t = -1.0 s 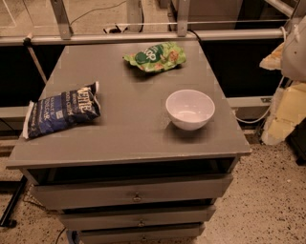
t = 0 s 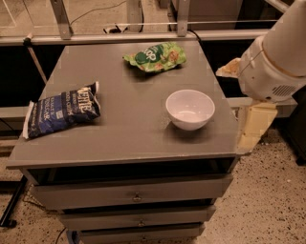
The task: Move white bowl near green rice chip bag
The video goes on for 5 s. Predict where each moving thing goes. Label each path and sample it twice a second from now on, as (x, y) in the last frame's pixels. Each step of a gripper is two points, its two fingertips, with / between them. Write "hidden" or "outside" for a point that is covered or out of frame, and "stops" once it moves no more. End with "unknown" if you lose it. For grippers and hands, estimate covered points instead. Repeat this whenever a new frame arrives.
white bowl: (190, 109) (190, 109) (190, 109) (190, 109) (189, 111) (187, 114) (193, 111) (198, 98) (199, 94) (190, 84) (181, 74)
robot gripper: (217, 73)/(242, 152) (193, 85)/(223, 158) (184, 94)/(213, 163) (181, 110)/(205, 161) (184, 119)/(199, 152) (188, 123)/(194, 141) (196, 114)/(199, 129) (201, 101)/(202, 117) (203, 97)/(203, 112) (196, 87)/(196, 102) (188, 78)/(189, 92)

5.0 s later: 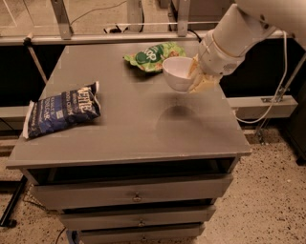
white bowl: (181, 74) (174, 70) (170, 67) (168, 65) (166, 63) (168, 64) (169, 65) stops
robot gripper: (188, 78)/(189, 92) (181, 73)/(183, 86) (177, 70)/(178, 83) (174, 68)/(176, 81) (172, 66)/(173, 79) (173, 68)/(174, 80) (174, 69)/(175, 80) (174, 69)/(176, 82) (173, 69)/(175, 84) (172, 59)/(183, 91) (171, 50)/(191, 99)

